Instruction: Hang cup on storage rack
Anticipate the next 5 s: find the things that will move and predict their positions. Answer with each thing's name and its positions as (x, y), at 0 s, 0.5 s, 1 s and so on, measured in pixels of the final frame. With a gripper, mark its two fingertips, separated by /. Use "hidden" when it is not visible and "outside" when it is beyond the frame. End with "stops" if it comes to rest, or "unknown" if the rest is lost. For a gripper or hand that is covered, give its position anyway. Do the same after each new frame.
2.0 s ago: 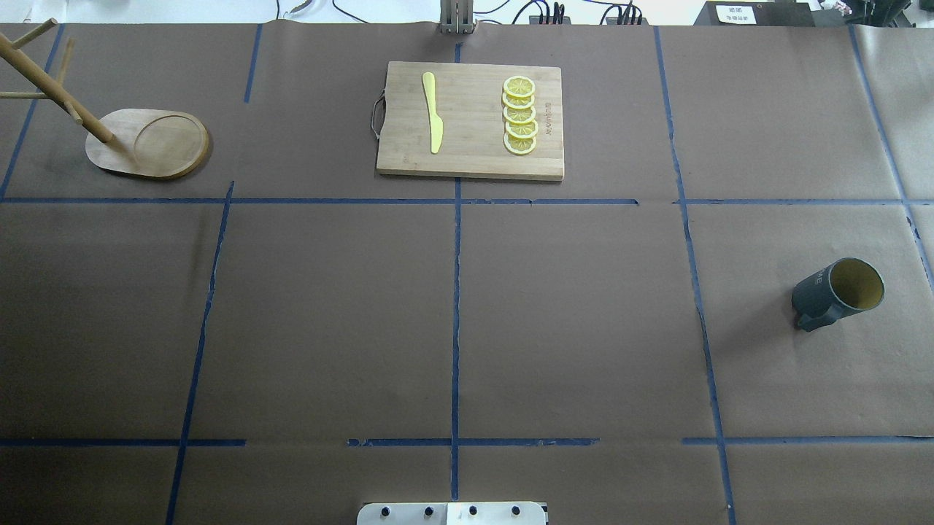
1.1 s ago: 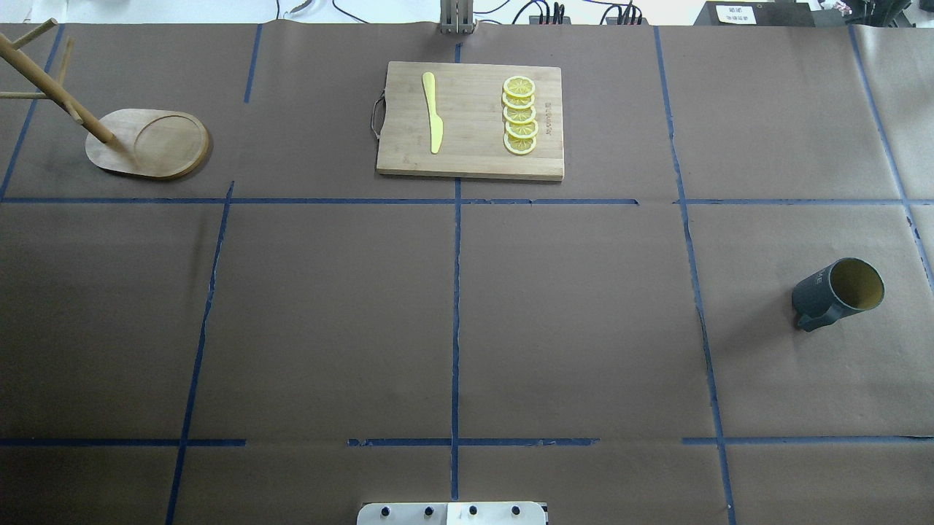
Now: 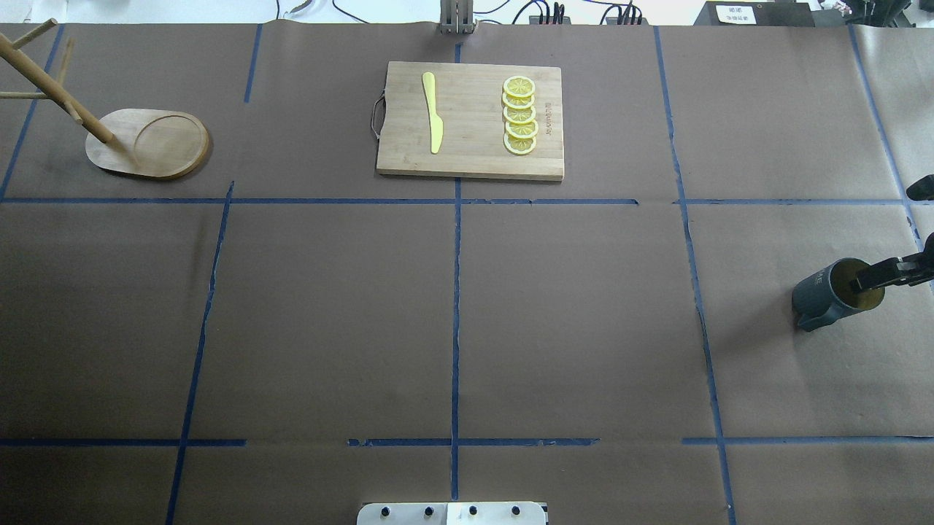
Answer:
dark teal mug: (838, 293) (837, 295) (835, 298) (833, 302) (767, 268) (666, 248) (548, 256) (477, 270) (447, 283) stops
robot's right gripper: (856, 287)/(909, 279) (845, 303)/(897, 294) (852, 302)/(871, 299) (855, 298)/(857, 297) (806, 266)/(808, 265) (688, 246)/(691, 247) (571, 266)/(574, 267) (485, 284)/(487, 285) (469, 296)/(475, 299) (446, 268)/(490, 291) (515, 204)/(576, 222)

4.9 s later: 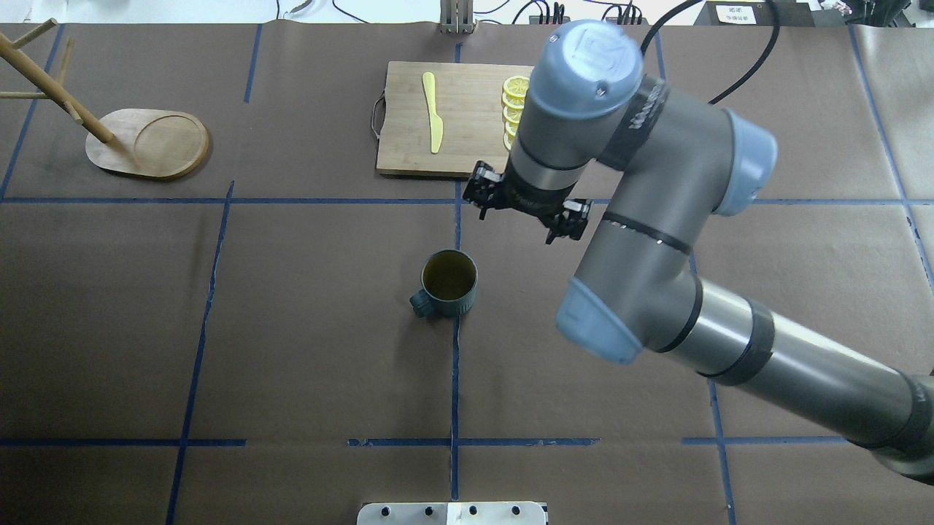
robot's left gripper: outside outside outside outside outside (123, 196)/(149, 233) (277, 225)/(299, 271) (373, 256)/(398, 304) (399, 287)/(426, 335) (411, 293)/(439, 339) (417, 298)/(444, 342)
robot's right gripper: (493, 215)/(553, 236) (662, 175)/(723, 174) (840, 194)/(896, 178) outside outside stops

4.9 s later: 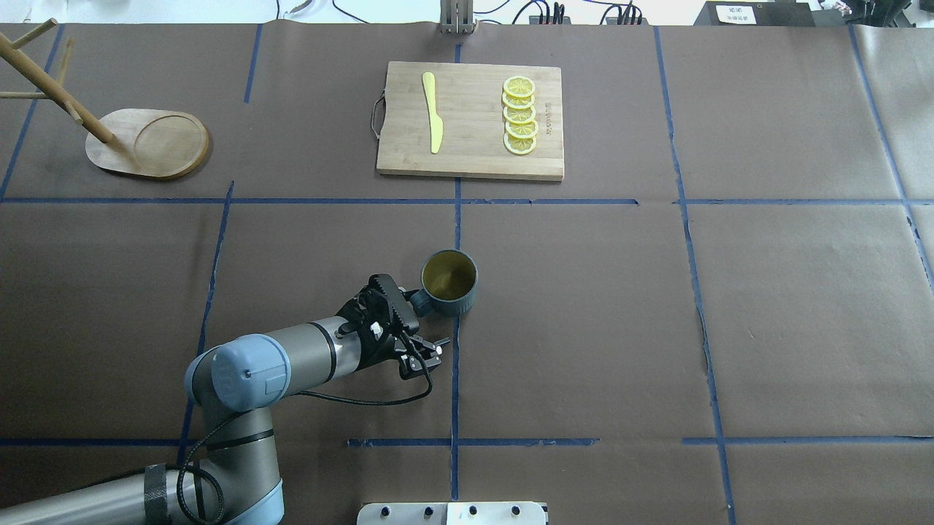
dark teal mug: (447, 283) (449, 284) (461, 286) (456, 253) (425, 186) (369, 105) (294, 35) (210, 2) (143, 0) (104, 5) (81, 14)
robot's left gripper: (416, 297)/(443, 341) (421, 301)/(444, 339) (435, 310)/(442, 320) (444, 296)/(452, 305) (426, 233)/(435, 235) (397, 156)/(401, 147) (316, 42)/(310, 25) outside outside outside (81, 11)/outside

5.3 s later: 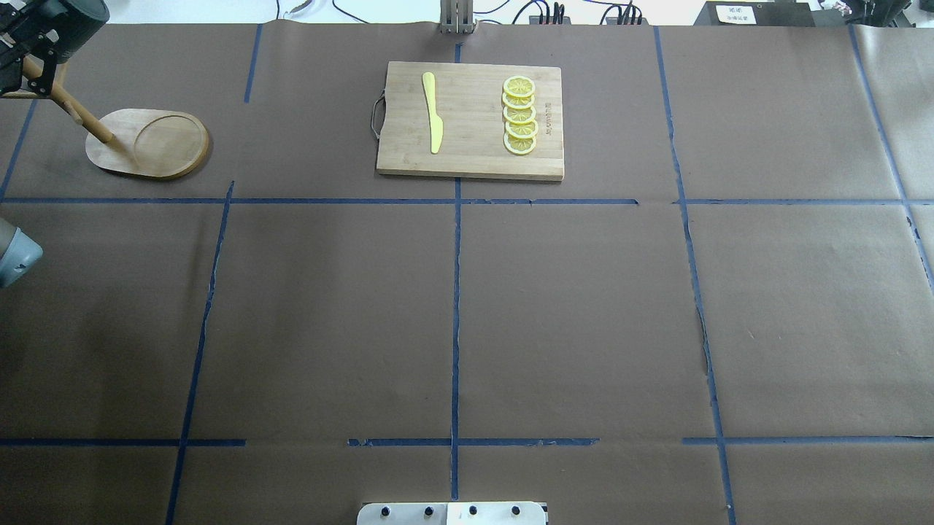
dark teal mug: (64, 19) (54, 29) (53, 33) stops
robot's left gripper: (67, 16)/(52, 2) (56, 34)/(42, 20) (60, 43)/(46, 29) (76, 66)/(20, 13) (54, 78)/outside (13, 117)/outside outside outside outside outside outside

